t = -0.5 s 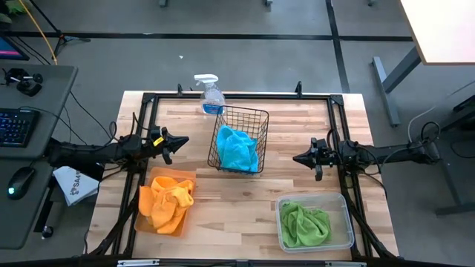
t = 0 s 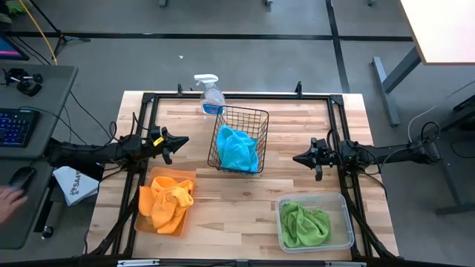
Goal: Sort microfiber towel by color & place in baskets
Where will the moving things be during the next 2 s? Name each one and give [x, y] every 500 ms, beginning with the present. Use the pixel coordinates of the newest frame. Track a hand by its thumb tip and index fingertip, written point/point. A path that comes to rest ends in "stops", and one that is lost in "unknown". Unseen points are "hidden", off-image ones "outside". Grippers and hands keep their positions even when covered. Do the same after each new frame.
human hand: [1, 191]/[16, 187] [1, 180]/[17, 166] stops

